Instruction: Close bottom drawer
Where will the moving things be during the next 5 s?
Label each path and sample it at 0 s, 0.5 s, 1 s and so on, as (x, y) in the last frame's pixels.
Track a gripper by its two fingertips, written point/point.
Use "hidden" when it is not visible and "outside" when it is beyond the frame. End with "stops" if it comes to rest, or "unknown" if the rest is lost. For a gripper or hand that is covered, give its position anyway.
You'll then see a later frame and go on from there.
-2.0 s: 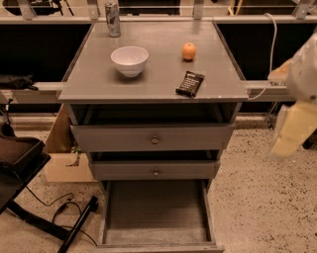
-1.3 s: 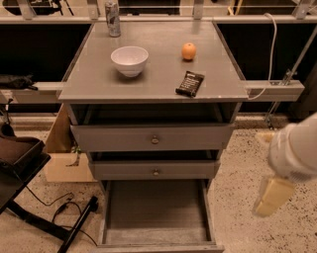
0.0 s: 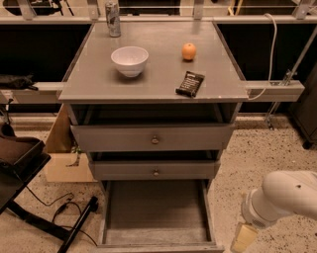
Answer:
grey wooden bottom drawer: (157, 217) (157, 217) (157, 217) (157, 217) (157, 217) (157, 217) (157, 216) (157, 214) (157, 212) (157, 210) (157, 207)
robot gripper with yellow fingers: (243, 199)/(235, 251) (231, 213)/(221, 251) (219, 234)/(213, 251) (209, 251)/(206, 251) (205, 251)/(203, 251) (202, 251)/(201, 251) (200, 251)/(200, 251) (197, 251)/(199, 251) (196, 251)/(198, 251) (194, 251)/(196, 251) (192, 250)/(194, 251)

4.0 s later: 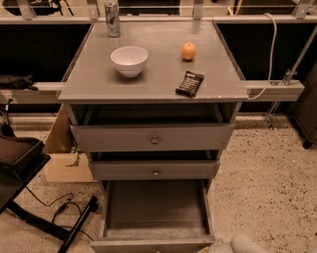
grey wooden bottom drawer: (157, 212) (157, 210) (157, 207) (157, 203) (158, 197) (157, 195) (157, 192) (157, 190) (157, 187) (157, 184) (157, 182)
robot gripper with yellow fingers: (196, 251)/(198, 251) (194, 251)/(196, 251) (192, 250)/(194, 251) (191, 244)/(193, 249) (185, 234)/(188, 239) (186, 229)/(188, 234) (187, 224)/(189, 229) (188, 220)/(190, 224) (189, 216)/(191, 220) (191, 212)/(193, 216) (193, 206)/(195, 212)

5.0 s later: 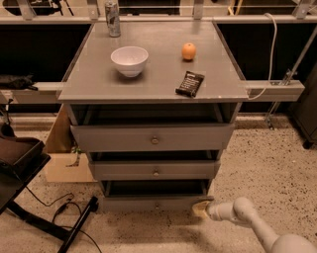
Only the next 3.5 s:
grey wooden bottom drawer: (157, 182) (157, 180) (157, 178) (156, 177) stops
robot gripper with yellow fingers: (193, 206)/(195, 212) (194, 203)/(196, 209) (195, 201)/(198, 207) (198, 198)/(196, 211) (202, 195)/(194, 215) (204, 194)/(195, 215) (203, 196)/(200, 207) (205, 197)/(206, 202)

